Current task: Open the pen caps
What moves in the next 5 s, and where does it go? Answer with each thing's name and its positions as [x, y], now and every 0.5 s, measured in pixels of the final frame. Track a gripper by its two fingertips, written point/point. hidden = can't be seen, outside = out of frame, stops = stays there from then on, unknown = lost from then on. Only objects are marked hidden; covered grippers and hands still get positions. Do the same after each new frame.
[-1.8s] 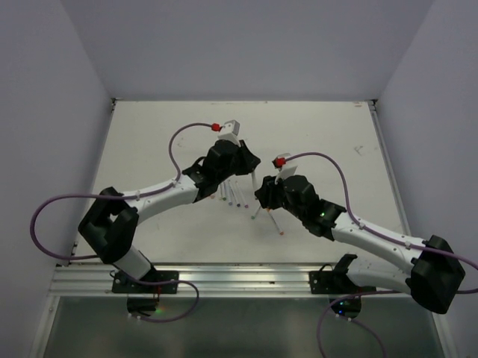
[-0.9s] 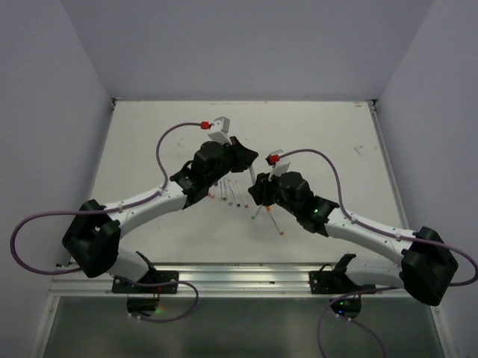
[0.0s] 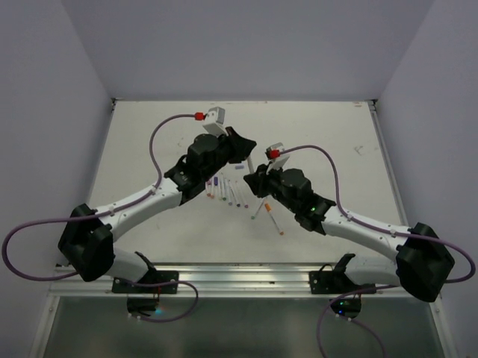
white pen with pink end: [251, 168] [252, 155] [255, 200] [251, 182] [249, 190] [248, 195] stops
pink pen cap: hidden hidden [182, 44] hidden hidden hidden hidden hidden hidden [206, 172] [206, 172]
robot's left gripper: [252, 140]/[253, 140] [251, 124]/[253, 123] [175, 21]/[177, 20] [192, 97]/[195, 96] [204, 159]/[206, 158] [211, 169]/[213, 169] [214, 173]/[216, 173] [210, 167]/[213, 166] [208, 168]/[213, 167] [196, 158]/[218, 153] [182, 152]/[206, 147]
robot's right gripper: [245, 178]/[248, 177] [245, 166]/[247, 165] [257, 213]/[260, 211] [251, 192]/[254, 191] [251, 199]/[254, 198] [247, 199]/[252, 198] [248, 189]/[258, 186] [273, 196]/[287, 194] [282, 203]/[296, 201] [277, 222]/[289, 219] [276, 225]/[286, 222]

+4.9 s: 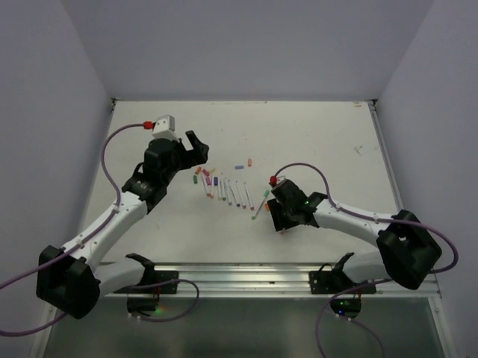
white pen with orange end: [275, 220] [275, 211] [276, 201] [265, 194] [259, 192] [258, 190] [258, 186] [257, 184] [258, 175] [257, 182] [255, 188]
orange pen cap: [267, 207] [269, 198] [270, 188] [260, 181] hidden hidden hidden hidden hidden hidden hidden
robot's left gripper: [183, 151]/[207, 147] [186, 160]/[209, 156] [218, 171]/[238, 168] [248, 168]/[263, 165] [255, 171]/[262, 170] [258, 169]/[260, 168] [260, 164]/[262, 164] [258, 161]/[260, 161] [259, 149]/[261, 149] [196, 39]/[198, 38] [205, 130]/[207, 130]
robot's right gripper: [276, 226]/[287, 222] [280, 225]/[284, 224] [281, 213]/[281, 213] [265, 202]/[266, 202] [260, 198]/[260, 198] [257, 199]/[260, 197] [251, 196]/[259, 192] [252, 192]/[254, 191] [252, 185]/[254, 184] [261, 213]/[264, 212] [252, 190]/[255, 190]

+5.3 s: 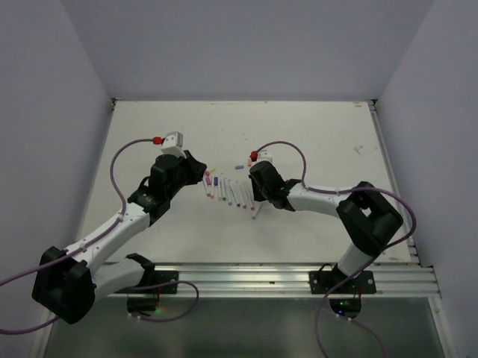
white pen with green end: [260, 206] [260, 206] [260, 206] [260, 206] [260, 206] [260, 206] [262, 206] [265, 207] hidden hidden [261, 192]
light green pen cap: hidden hidden hidden [267, 194] [267, 194] hidden hidden [265, 193] [265, 192] [266, 190] [258, 178]
robot's left gripper: [203, 165]/[205, 165] [209, 172]/[211, 172] [214, 178]/[216, 178] [216, 175]/[219, 174] [211, 174]/[221, 173] [198, 159]/[220, 156] [192, 160]/[215, 157] [194, 161]/[217, 158] [195, 162]/[218, 159] [199, 163]/[221, 160] [228, 174]/[248, 170]
robot's right gripper: [255, 191]/[257, 190] [251, 194]/[257, 192] [254, 184]/[264, 182] [271, 201]/[283, 200] [265, 210]/[276, 209] [256, 206]/[268, 205] [264, 209]/[272, 208] [274, 210]/[281, 210] [263, 206]/[271, 206] [269, 211]/[270, 211] [261, 196]/[261, 196]

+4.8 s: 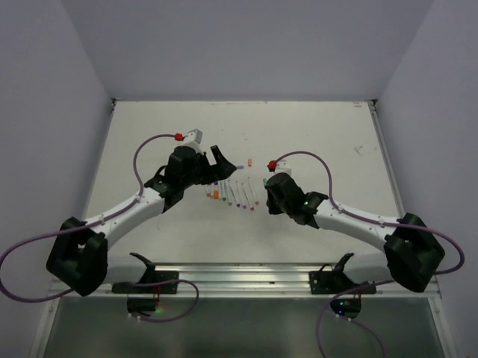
white pen with green end: [268, 196] [250, 186] [247, 186] [246, 186] [246, 182] [246, 181] [245, 182] [246, 186] [254, 197] [263, 181] [259, 191]
light green pen cap: [264, 182] [247, 173] [244, 174] [243, 175] hidden hidden hidden hidden [161, 45] hidden hidden
robot's left gripper: [215, 172]/[235, 167] [239, 168]/[254, 164] [247, 168]/[251, 167] [249, 167]/[251, 166] [249, 160]/[251, 160] [250, 160]/[251, 160] [249, 150]/[250, 150] [247, 131]/[249, 131] [156, 17]/[157, 16] [208, 139]/[210, 139] [214, 170]/[215, 170]
robot's right gripper: [269, 202]/[269, 202] [253, 193]/[253, 193] [249, 194]/[249, 194] [246, 195]/[250, 193] [243, 196]/[249, 193] [243, 189]/[245, 188] [241, 183]/[243, 181] [239, 170]/[242, 169] [253, 209]/[256, 208] [264, 190]/[266, 189] [259, 196]/[262, 195]

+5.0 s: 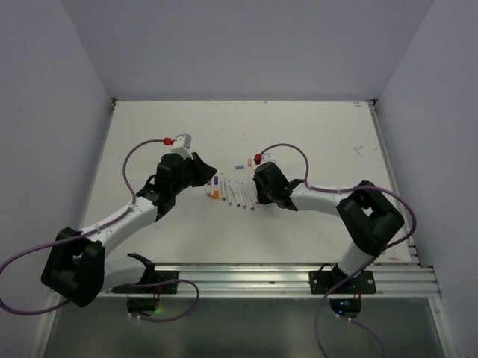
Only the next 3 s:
robot's left gripper: [214, 170]/[215, 170] [221, 175]/[223, 175] [233, 165]/[234, 165] [231, 164]/[237, 163] [198, 135]/[221, 134] [125, 136]/[158, 132] [83, 164]/[118, 154]
robot's right gripper: [259, 196]/[262, 195] [255, 194]/[267, 191] [269, 190]/[282, 188] [278, 197]/[292, 194] [295, 175]/[321, 172] [356, 159]/[393, 161] [375, 167]/[414, 171]

